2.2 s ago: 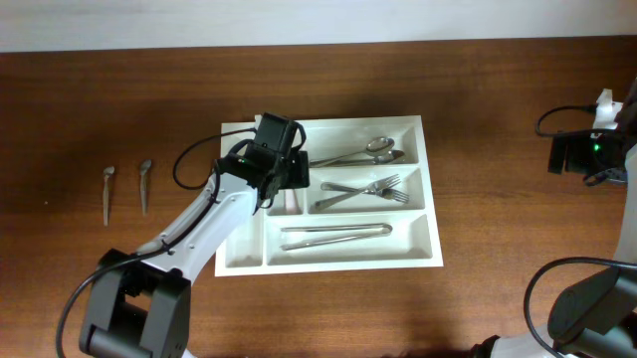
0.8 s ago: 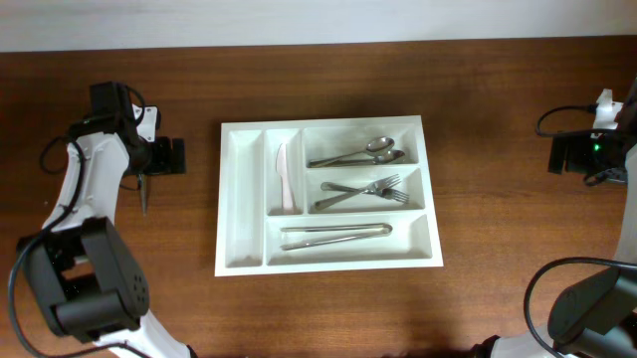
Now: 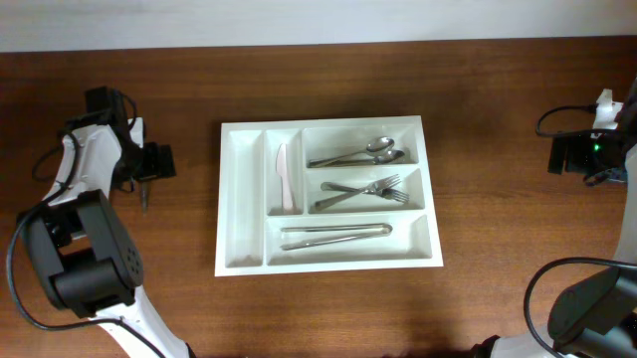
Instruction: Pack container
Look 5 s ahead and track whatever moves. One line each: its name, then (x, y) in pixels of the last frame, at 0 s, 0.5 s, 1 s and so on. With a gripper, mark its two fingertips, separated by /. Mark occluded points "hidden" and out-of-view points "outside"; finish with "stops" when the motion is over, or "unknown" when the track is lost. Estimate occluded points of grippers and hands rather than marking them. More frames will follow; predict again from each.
small metal teaspoon: (144, 185) (144, 185) (144, 185) (144, 185) (144, 185) (142, 185) (145, 188) (171, 167) (209, 171) (236, 179) (244, 196)
robot's left gripper: (123, 182)/(168, 172) (116, 201)/(160, 187) (118, 189)/(162, 179) (122, 194)/(165, 184) (123, 192)/(165, 183) (140, 180)/(145, 179) (146, 183)/(146, 183) (179, 162)/(179, 162) (235, 157)/(235, 157) (235, 164)/(238, 163) (208, 155)/(239, 151)

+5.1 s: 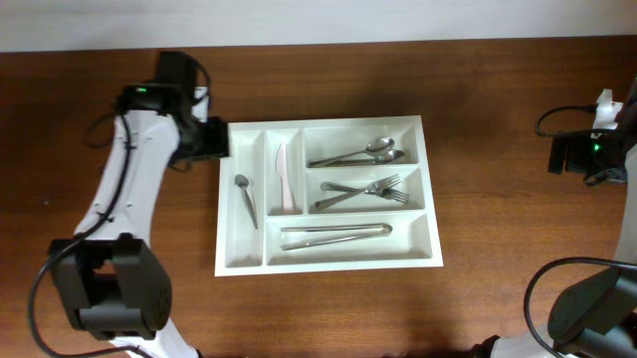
robot's left gripper: (188, 153)/(225, 149) (87, 179)/(138, 173) (78, 189)/(128, 181) (81, 189)/(128, 181) (89, 195)/(134, 184) (85, 198)/(129, 187) (86, 202)/(131, 192) (84, 200)/(129, 191) (84, 200)/(129, 190) stops

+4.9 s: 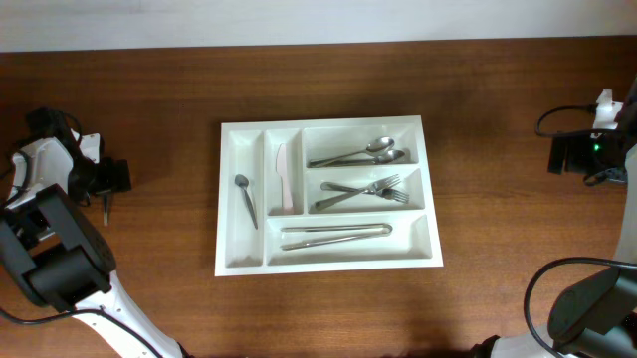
small metal teaspoon: (108, 194) (108, 194) (108, 194) (108, 194) (108, 193) (108, 191) hidden (222, 159) (238, 163) (253, 173) (257, 183)
robot's left gripper: (84, 195)/(129, 186) (87, 195)/(131, 185) (88, 195)/(131, 185) (91, 197)/(133, 187) (100, 193)/(124, 188) (111, 188)/(111, 188) (115, 169)/(115, 169) (205, 139)/(205, 139) (250, 159)/(250, 159) (241, 159)/(251, 159) (223, 135)/(267, 132)

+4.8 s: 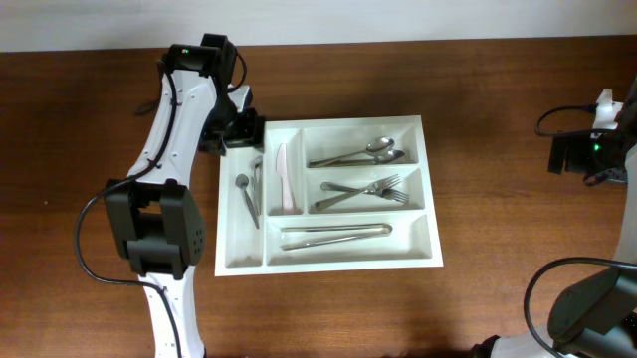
robot's left gripper: (228, 151)/(267, 148) (196, 106)/(242, 100) (146, 106)/(207, 107) (108, 168)/(187, 178) (92, 328)/(180, 345) (127, 338)/(203, 356) (133, 321)/(208, 344) (140, 275)/(214, 307) (160, 217)/(227, 244) (159, 217)/(219, 236) (146, 211)/(206, 221)

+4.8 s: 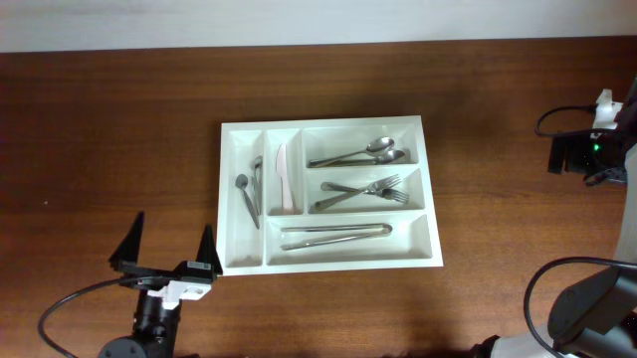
robot's left gripper: (144, 213)/(206, 224) (161, 212)/(216, 224) (152, 224)/(208, 229) (145, 230)/(201, 226) stops
robot's right gripper: (554, 163)/(610, 172) (554, 163)/(610, 172) (554, 163)/(610, 172) (554, 163)/(610, 172) (554, 163)/(610, 172) (554, 163)/(610, 172) (556, 159)/(611, 168) (546, 94)/(605, 97) (502, 136)/(570, 129) (461, 191)/(530, 173) (450, 204)/(517, 183)

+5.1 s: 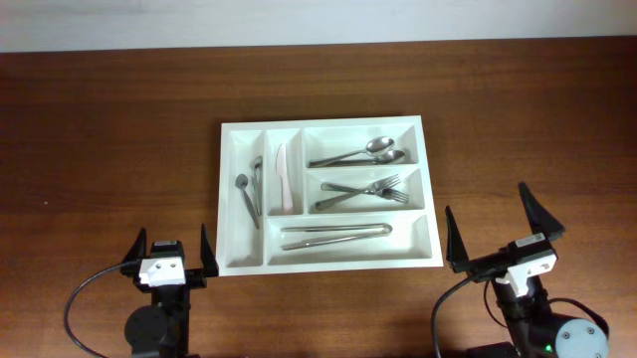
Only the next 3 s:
robot's right gripper: (449, 206)/(517, 185) (453, 211)/(519, 194) (451, 214)/(515, 199) (445, 216)/(503, 204) (438, 224)/(492, 211) stops

